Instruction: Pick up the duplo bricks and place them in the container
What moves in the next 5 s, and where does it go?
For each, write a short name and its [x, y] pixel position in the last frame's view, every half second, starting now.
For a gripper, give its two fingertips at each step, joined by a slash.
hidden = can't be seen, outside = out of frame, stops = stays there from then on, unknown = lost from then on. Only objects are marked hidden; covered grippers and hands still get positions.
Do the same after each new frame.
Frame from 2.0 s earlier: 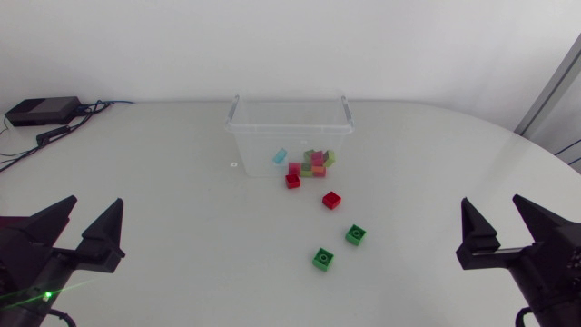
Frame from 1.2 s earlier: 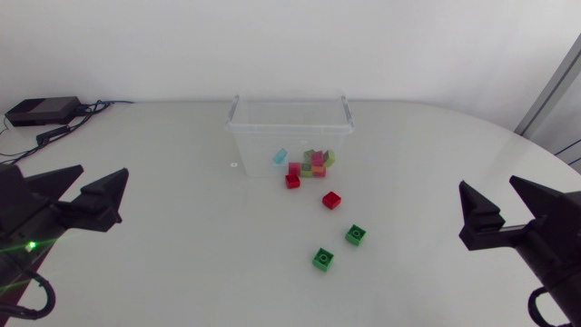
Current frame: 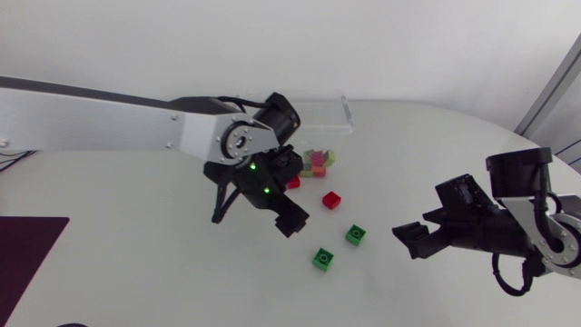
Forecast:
green duplo brick: [323, 259] [323, 259] [322, 260] [318, 249] [297, 181] [279, 143] [272, 147] [264, 150] stops
green duplo brick: [355, 235] [355, 235] [355, 235] [355, 235] [355, 235] [352, 211] [348, 169] [344, 128] [334, 120] [320, 134] [307, 148]
robot's left gripper: [269, 208]/[295, 234] [303, 236]/[330, 263] [312, 249]/[339, 276] [315, 259]/[326, 269] [292, 179]/[304, 186] [262, 104]/[274, 107] [237, 95]/[263, 99] [216, 99]/[250, 107] [205, 156]/[238, 169] [179, 177]/[213, 194] [168, 182]/[203, 198]
robot's right gripper: [390, 235]/[422, 221] [385, 238]/[416, 223] [382, 239]/[413, 221] [379, 244]/[408, 224] [351, 252]/[375, 229] [349, 247]/[363, 234] [358, 227]/[366, 218] [348, 143]/[359, 136] [320, 113]/[331, 108] [301, 119]/[327, 107] [303, 117]/[339, 103]

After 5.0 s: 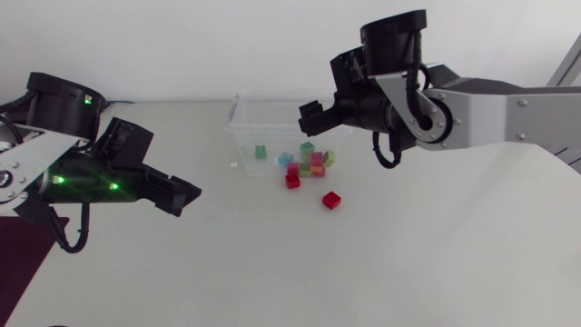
robot's left gripper: [168, 182]/[203, 198] [163, 189]/[198, 205] [161, 194]/[196, 210] [161, 197]/[195, 213] [164, 198]/[198, 213] [166, 198]/[199, 213] [167, 200]/[200, 215] stops
robot's right gripper: [303, 117]/[339, 103] [291, 173]/[327, 151] [287, 204]/[323, 191] [292, 208]/[324, 198] [283, 197]/[314, 187] [279, 189]/[309, 180] [283, 188]/[312, 179] [284, 186]/[311, 178] [289, 185]/[306, 181] stops

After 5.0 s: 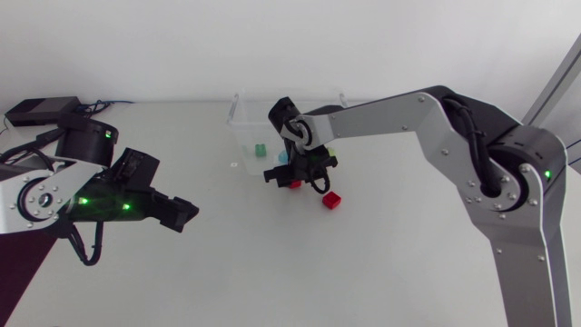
red duplo brick: [293, 181] [294, 181] [294, 181] [291, 180] [294, 187] hidden [296, 132] [292, 143] stops
robot's left gripper: [168, 203]/[200, 216] [167, 202]/[199, 216] [166, 202]/[197, 215] [164, 202]/[196, 215] [164, 202]/[194, 215] [164, 204]/[194, 217] [161, 200]/[193, 215] [154, 204]/[187, 220] [151, 212]/[184, 230] [144, 214]/[179, 233] [143, 214]/[178, 233]
robot's right gripper: [289, 188]/[308, 184] [288, 191]/[313, 184] [286, 189]/[304, 184] [288, 189]/[301, 185] [291, 195]/[302, 191] [289, 131]/[302, 129] [294, 111]/[310, 109] [299, 120]/[336, 114] [322, 199]/[356, 185] [320, 220]/[347, 208] [316, 208]/[339, 197]

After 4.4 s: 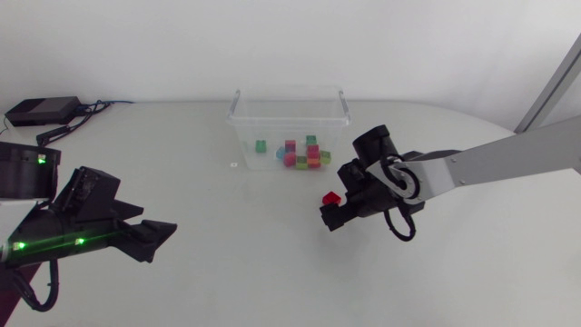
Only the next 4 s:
red duplo brick: [331, 200] [331, 200] hidden [329, 123] [317, 130] [304, 137] [297, 142] stops
robot's left gripper: [145, 214]/[179, 234] [143, 214]/[178, 233] [147, 216]/[181, 235] [147, 216]/[182, 236] [142, 210]/[178, 230] [103, 186]/[149, 207] [66, 182]/[121, 200] [64, 189]/[120, 206] [71, 199]/[125, 214]
robot's right gripper: [323, 223]/[351, 210] [314, 207]/[339, 196] [332, 194]/[341, 189] [321, 113]/[333, 109] [305, 111]/[316, 109] [301, 95]/[333, 89] [360, 79]/[404, 74] [424, 145]/[474, 138] [449, 175]/[503, 168]

